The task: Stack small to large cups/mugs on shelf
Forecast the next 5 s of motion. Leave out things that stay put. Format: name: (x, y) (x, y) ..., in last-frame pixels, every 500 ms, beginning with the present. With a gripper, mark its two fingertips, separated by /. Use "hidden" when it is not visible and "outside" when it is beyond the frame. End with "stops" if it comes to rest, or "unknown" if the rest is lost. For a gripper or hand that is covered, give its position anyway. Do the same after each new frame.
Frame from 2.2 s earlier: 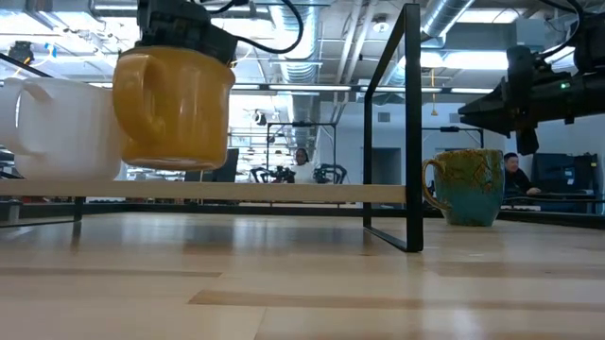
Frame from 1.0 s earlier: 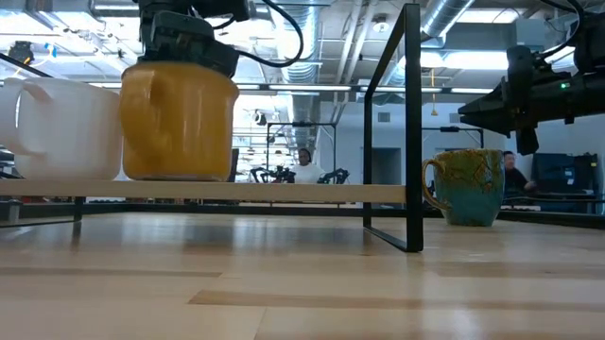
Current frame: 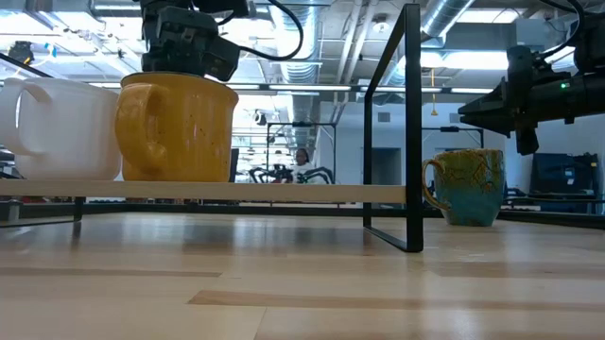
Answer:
robot's left gripper: (181, 134)/(183, 130) (181, 134)/(183, 130) (185, 135)/(187, 132) (184, 134)/(186, 131) (181, 137)/(189, 125) (193, 95)/(200, 81) (195, 4)/outside (191, 2)/outside (180, 22)/(178, 3) (178, 25)/(176, 7) (176, 39)/(174, 23)
robot's right gripper: (460, 111)/(462, 120) (460, 111)/(462, 120) (460, 111)/(462, 120) (460, 111)/(462, 120) (460, 111)/(462, 120) (460, 111)/(462, 120) (460, 111)/(462, 120) (460, 106)/(462, 116) (468, 72)/(469, 83) (458, 58)/(462, 70) (447, 63)/(453, 76)

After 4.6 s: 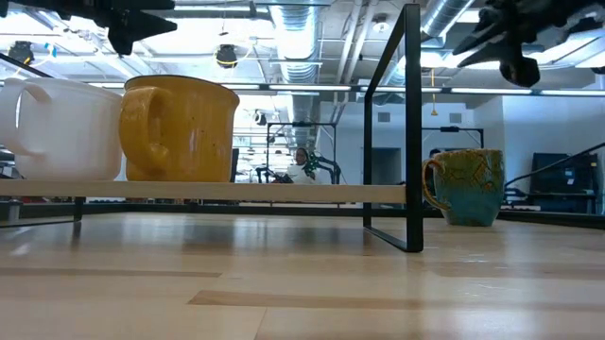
teal and brown glazed mug: (466, 187) (466, 187) (466, 187) (466, 187) (466, 187) (466, 187) (466, 187) (466, 187) (466, 187) (455, 185) (453, 185)
robot's left gripper: (178, 28)/(175, 10) (175, 42)/(175, 26) (175, 42)/(175, 27) (173, 49)/(173, 35) (169, 61)/(168, 48) (169, 61)/(168, 49) (169, 60)/(168, 49) (167, 65)/(166, 54) stops
robot's right gripper: (452, 55)/(456, 67) (447, 65)/(453, 77) (444, 77)/(460, 101) (453, 100)/(475, 121) (469, 140)/(496, 152) (452, 130)/(477, 144) (478, 138)/(506, 146) (475, 165)/(504, 169) (469, 177)/(490, 180) (477, 189)/(482, 190) (477, 190)/(482, 190)

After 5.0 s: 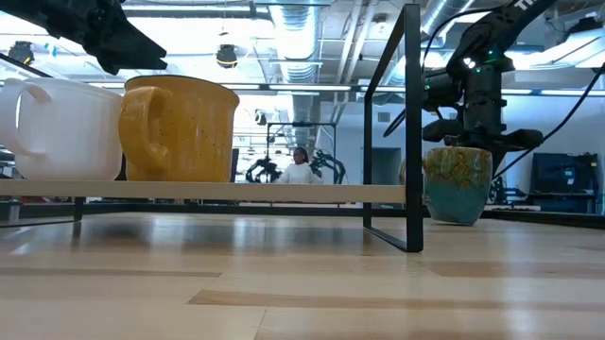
teal and brown glazed mug: (453, 185) (453, 184) (450, 184) (447, 175) (429, 122) (378, 36) (342, 10) (329, 21) (327, 36) (326, 48) (321, 69)
robot's left gripper: (167, 67)/(166, 57) (167, 67)/(166, 57) (167, 67)/(166, 57) (167, 67)/(166, 57) (167, 67)/(166, 57) (166, 68)/(165, 58) (167, 72)/(167, 61) (171, 88)/(171, 79) stops
robot's right gripper: (477, 190)/(482, 190) (476, 189)/(481, 190) (469, 189)/(474, 190) (468, 186)/(472, 187) (453, 129)/(456, 129) (387, 40)/(390, 43) (341, 34)/(342, 36) (330, 42)/(330, 45) (317, 51)/(317, 54) (321, 73)/(321, 75) (316, 98)/(316, 101)

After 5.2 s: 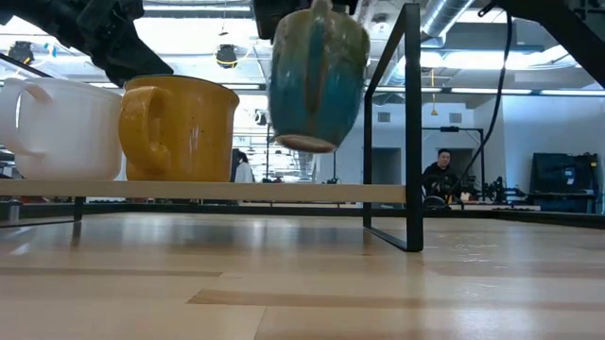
teal and brown glazed mug: (319, 80) (315, 96) (312, 112) (310, 119) stops
robot's right gripper: (313, 107)/(313, 110) (313, 137)/(312, 139) (311, 139)/(310, 141) (311, 136)/(310, 141) (310, 135)/(310, 140) (319, 134)/(318, 139) (320, 134)/(320, 139) (315, 121)/(316, 127) (309, 120)/(310, 126) (309, 120)/(310, 126) (305, 116)/(307, 130)

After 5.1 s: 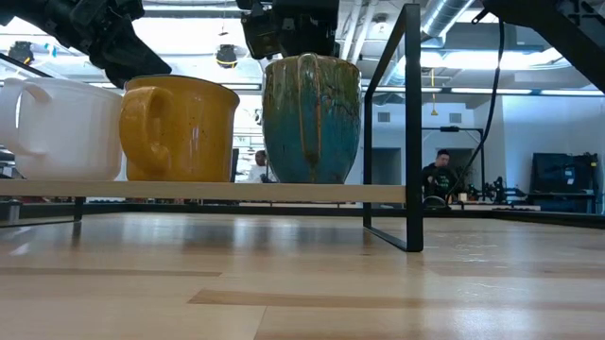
robot's left gripper: (172, 85)/(170, 74) (172, 85)/(170, 74) (172, 84)/(169, 72) (173, 82)/(170, 70) (183, 63)/(180, 49) (186, 55)/(183, 41) (174, 42)/(173, 28) (140, 46)/(140, 31) (155, 75)/(157, 60) (157, 90)/(160, 76) (154, 100)/(158, 87)
robot's right gripper: (304, 116)/(307, 130) (315, 116)/(317, 131) (313, 84)/(315, 103) (305, 4)/(310, 28) outside outside outside outside/(444, 7) (467, 12)/(454, 38) (478, 20)/(463, 45) (475, 27)/(461, 52)

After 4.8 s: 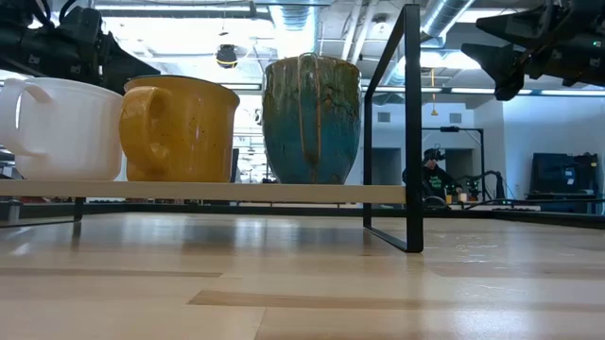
robot's left gripper: (156, 94)/(160, 80) (156, 100)/(160, 87) (153, 81)/(159, 71) (139, 98)/(150, 91) (124, 91)/(140, 88) (134, 131)/(149, 127) (125, 134)/(142, 131) (125, 126)/(141, 123) stops
robot's right gripper: (477, 23)/(462, 48) (471, 34)/(460, 58) (469, 37)/(459, 61) (466, 41)/(459, 65) (465, 44)/(459, 66) (463, 46)/(458, 69) (460, 62)/(456, 83) (459, 77)/(455, 94) (458, 86)/(455, 102) (459, 94)/(456, 109) (459, 95)/(456, 109)

